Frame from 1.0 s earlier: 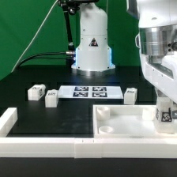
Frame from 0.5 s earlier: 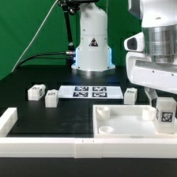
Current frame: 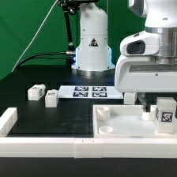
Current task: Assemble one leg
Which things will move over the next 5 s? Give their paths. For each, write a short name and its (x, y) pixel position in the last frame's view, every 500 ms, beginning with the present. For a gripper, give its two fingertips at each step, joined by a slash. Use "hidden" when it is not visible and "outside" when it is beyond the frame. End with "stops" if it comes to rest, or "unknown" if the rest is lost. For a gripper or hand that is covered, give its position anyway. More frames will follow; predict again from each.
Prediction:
gripper: (152, 111)/outside (152, 113)/outside (158, 113)/(173, 112) (158, 112)/(173, 114) (164, 110)/(173, 116) (156, 108)/outside (150, 112)/outside (149, 115)/outside (157, 113)/(171, 112) (158, 112)/(173, 113) (161, 111)/(173, 116)

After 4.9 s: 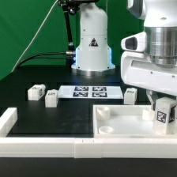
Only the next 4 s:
white table leg with markers: (165, 116) (164, 116) (165, 116) (165, 116) (165, 116) (166, 116) (156, 116) (144, 115) (148, 115)
white square tabletop: (136, 123) (136, 123) (136, 123) (136, 123) (136, 123) (136, 123) (128, 122) (118, 120) (121, 122)
gripper: (160, 112)/(173, 115) (162, 110)/(173, 117) (153, 110)/outside (151, 112)/outside (152, 114)/outside (158, 113)/(173, 112) (149, 112)/(164, 115) (136, 110)/(153, 116) (130, 109)/(159, 118)

